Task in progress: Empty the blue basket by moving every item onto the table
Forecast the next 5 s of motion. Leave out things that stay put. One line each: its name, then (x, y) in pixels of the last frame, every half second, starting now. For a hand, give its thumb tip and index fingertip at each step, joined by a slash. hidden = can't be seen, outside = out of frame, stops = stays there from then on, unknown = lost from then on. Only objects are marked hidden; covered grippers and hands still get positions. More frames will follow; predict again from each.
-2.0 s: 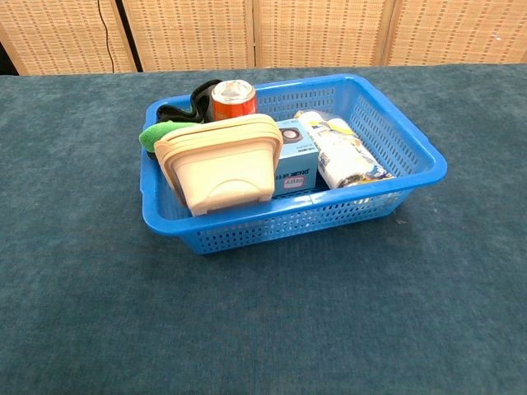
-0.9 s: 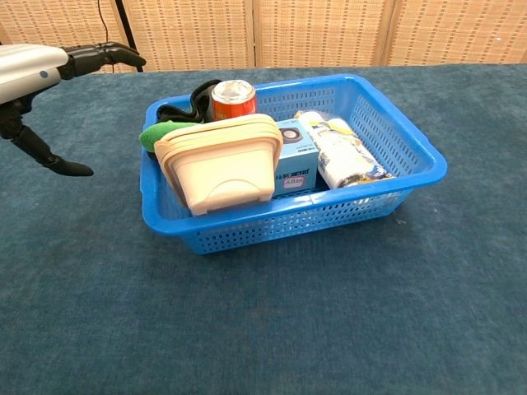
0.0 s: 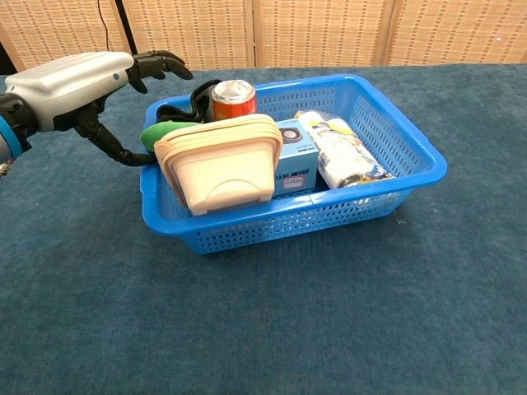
green and grey cloth: (181, 125) (181, 118) (158, 87) (111, 52) (33, 86) (46, 126) (56, 135) stops
stack of beige food containers: (221, 168) (221, 168) (221, 168) (221, 168) (221, 168) (221, 168) (221, 168) (221, 168) (221, 168) (222, 163) (186, 110)
five-fingered robot hand: (154, 159)/(191, 77) (153, 129)/(167, 100) (104, 55)/(124, 34) outside outside outside (97, 164)/(149, 52) (133, 204)/(192, 82) (190, 223)/(241, 94) (207, 211)/(245, 88) (212, 165)/(242, 77)

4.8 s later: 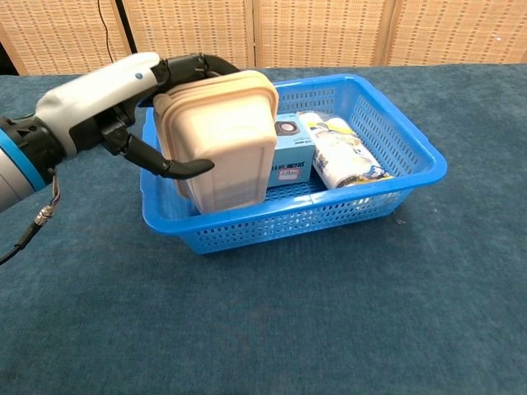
stack of beige food containers: (217, 141) (124, 49) (45, 59) (23, 141) (30, 179) stops
red soda can: hidden (217, 129) (217, 129) (217, 129) (217, 129) (217, 129) (217, 130) (215, 129) (209, 84) (128, 10) (116, 105)
light blue speaker box: (285, 151) (276, 152) (272, 153) stops
five-fingered robot hand: (212, 165)/(242, 77) outside outside outside (106, 108)/(122, 14) (170, 121)/(199, 38) (196, 120)/(221, 67) (208, 114)/(229, 80) (198, 64)/(217, 27) outside (96, 50)/(87, 8)

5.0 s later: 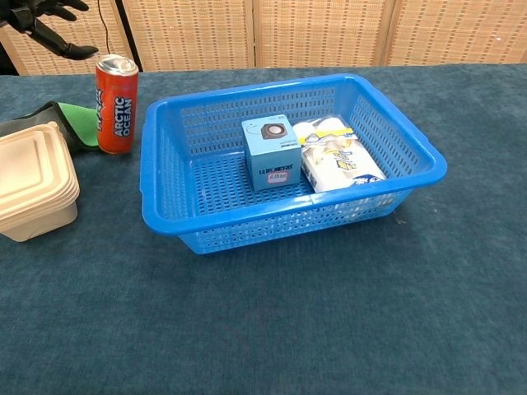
red soda can: (116, 105) (119, 139) (123, 174) (124, 188) stops
light blue speaker box: (272, 153) (272, 153) (272, 153) (272, 153) (274, 140) (221, 87) (147, 56) (128, 130) (146, 134) (146, 134) hidden
five-fingered robot hand: (96, 50)/(87, 8) (124, 60)/(113, 2) (205, 129)/(222, 62) (254, 162)/(276, 95) (267, 152)/(284, 98) (214, 97)/(227, 53) (144, 54)/(156, 5) (150, 105)/(176, 25) (216, 146)/(287, 57) (252, 171)/(331, 113) (278, 191)/(358, 144)

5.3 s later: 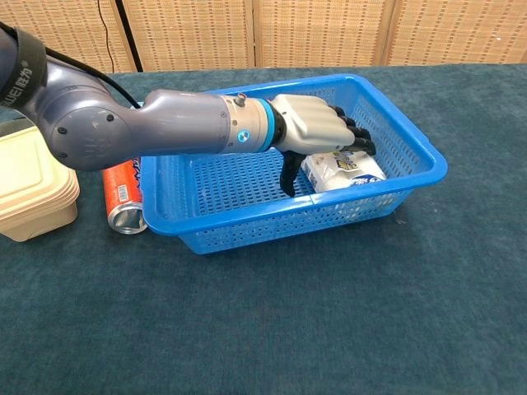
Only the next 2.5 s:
white and yellow plastic package: (338, 160) (357, 147) (251, 2) (94, 52) (60, 119) (59, 122)
five-fingered robot hand: (293, 195)/(373, 154) (332, 161)/(384, 134) (225, 10)/(276, 0) (77, 60)/(106, 30) (40, 124)/(68, 74) outside

